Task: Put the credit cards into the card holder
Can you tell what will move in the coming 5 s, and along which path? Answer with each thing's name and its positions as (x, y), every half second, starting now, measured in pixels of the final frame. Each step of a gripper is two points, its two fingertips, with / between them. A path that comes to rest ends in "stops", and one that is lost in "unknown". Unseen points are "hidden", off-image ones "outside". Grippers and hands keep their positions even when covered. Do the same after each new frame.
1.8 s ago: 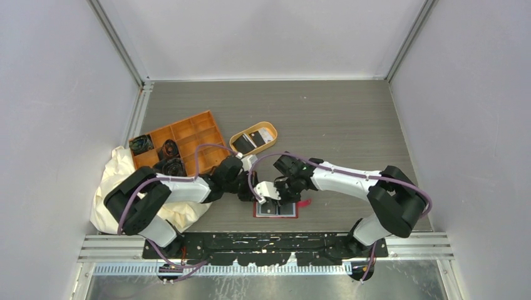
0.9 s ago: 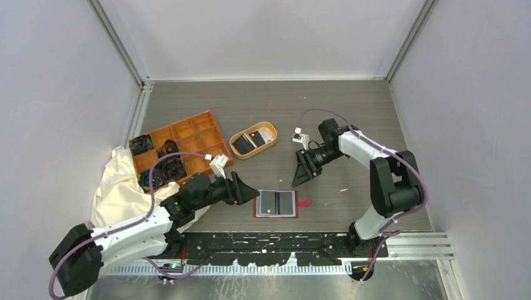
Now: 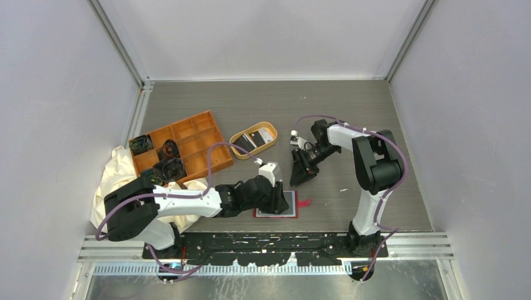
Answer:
red card holder: (275, 204) (275, 204) (277, 203) (279, 203) (281, 202) (285, 200) stops
robot's left gripper: (279, 203)/(287, 205) (260, 202)/(268, 208) (251, 207)/(260, 213) (255, 209)/(264, 215) (262, 208)/(271, 214) (266, 206)/(275, 209) (266, 204)/(274, 207) (269, 197)/(275, 199) (278, 202)/(279, 202) (261, 189)/(268, 190) (227, 165)/(237, 162)
robot's right gripper: (290, 184)/(294, 185) (291, 189)/(295, 189) (290, 192)/(295, 192) (288, 191)/(292, 191) (285, 189)/(289, 190) (285, 191)/(288, 192) (285, 193)/(289, 193) (285, 195)/(289, 193) (286, 191)/(290, 190) (282, 156)/(294, 141) (253, 133)/(261, 131)

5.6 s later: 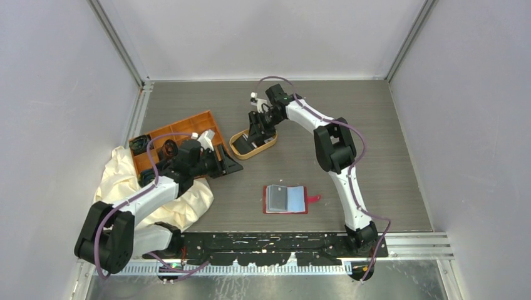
orange credit card: hidden hidden hidden hidden hidden (256, 138) (258, 136) (265, 132) (275, 134) (278, 147) (278, 156)
robot's left gripper: (234, 170)/(242, 167) (227, 163)/(236, 162) (218, 164)/(229, 165) (218, 165)/(228, 166) (217, 165)/(228, 166) (217, 165)/(228, 166) (217, 165)/(228, 166) (220, 166)/(231, 168) (243, 175)/(250, 175) (270, 162)/(275, 164) (283, 158)/(283, 159)
robot's right gripper: (247, 144)/(255, 143) (242, 142)/(247, 143) (241, 145)/(247, 146) (237, 148)/(243, 149) (243, 143)/(248, 145) (247, 140)/(252, 142) (254, 138)/(255, 138) (267, 126)/(267, 126) (274, 137)/(274, 137) (280, 145)/(280, 145) (277, 150)/(278, 149)

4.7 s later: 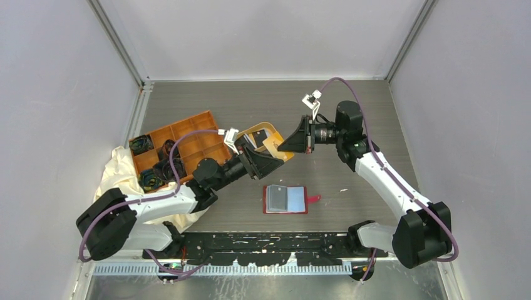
orange credit card: (278, 148) (278, 163) (278, 179) (280, 180) (289, 186) (293, 189) (292, 191) (292, 191) stops
robot's left gripper: (280, 157)/(283, 160) (280, 168)/(280, 168) (277, 189)/(278, 189) (263, 183)/(270, 190) (253, 196)/(264, 198) (256, 196)/(268, 197) (259, 197)/(270, 198) (262, 197)/(272, 198) (262, 199)/(271, 208) (269, 195)/(272, 208) (275, 198)/(276, 210)
robot's right gripper: (278, 148)/(278, 148) (281, 159)/(282, 150) (281, 174)/(280, 167) (284, 169)/(284, 169) (296, 179)/(296, 179) (298, 183)/(298, 183) (297, 184)/(297, 184) (296, 186)/(296, 186) (293, 187)/(293, 187) stops

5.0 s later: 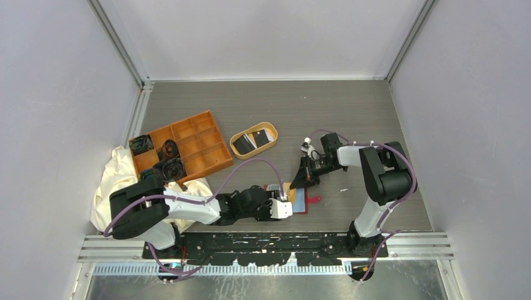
red card holder: (285, 200) (284, 190) (279, 188) stops
orange credit card: (289, 194) (286, 185) (280, 184) (278, 184) stops
robot's left gripper: (274, 197)/(276, 210) (274, 193)/(276, 201) (267, 187)/(271, 199) (257, 192)/(265, 197) (257, 196)/(261, 197) (259, 197)/(262, 198) (259, 197)/(262, 197) (265, 183)/(269, 184) (273, 185)/(275, 185) stops
robot's right gripper: (290, 188)/(290, 188) (289, 181)/(289, 181) (283, 178)/(283, 178) (281, 178)/(281, 178) (281, 178)/(282, 179) (276, 179)/(277, 179) (274, 178)/(276, 179) (275, 178)/(277, 179) (275, 178)/(278, 180) (275, 178)/(278, 180) (279, 176)/(283, 178)

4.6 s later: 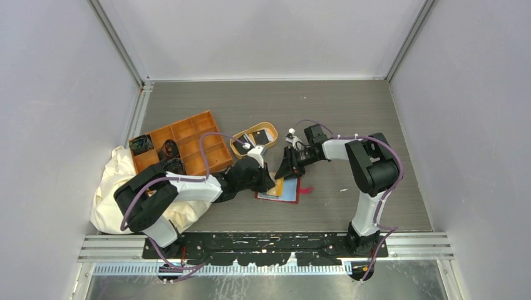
robot's left gripper: (273, 183)/(274, 183) (272, 183)/(273, 183) (264, 182)/(269, 183) (250, 197)/(255, 198) (254, 197)/(259, 198) (252, 196)/(255, 196) (257, 194)/(259, 194) (254, 192)/(258, 193) (240, 188)/(256, 190) (246, 193)/(259, 191) (259, 187)/(268, 184)
robot's right gripper: (275, 178)/(279, 179) (280, 176)/(283, 178) (281, 177)/(282, 178) (278, 180)/(278, 181) (275, 179)/(277, 181) (281, 181)/(281, 181) (278, 190)/(279, 190) (283, 184)/(283, 184) (282, 156)/(288, 148) (278, 180)/(281, 179) (284, 185)/(285, 184)

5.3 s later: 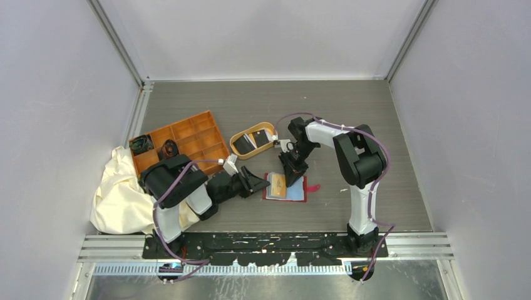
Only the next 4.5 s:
red card holder: (285, 187) (290, 186) (290, 187) (273, 187) (271, 187) stops
orange credit card: (278, 186) (283, 185) (281, 186) (264, 185) hidden hidden hidden hidden hidden hidden
robot's left gripper: (266, 186)/(270, 183) (276, 186)/(281, 184) (275, 190)/(283, 189) (261, 186)/(264, 186) (255, 178)/(259, 180) (266, 182)/(277, 188) (268, 184)/(278, 187) (257, 182)/(260, 182) (263, 188)/(266, 188) (257, 186)/(266, 187)
robot's right gripper: (287, 186)/(288, 186) (287, 186)/(288, 186) (287, 186)/(288, 186) (289, 170)/(294, 168) (291, 166)/(296, 165) (292, 166)/(297, 165) (287, 168)/(289, 168) (269, 175)/(270, 174) (274, 180)/(275, 179) (284, 185)/(286, 184)

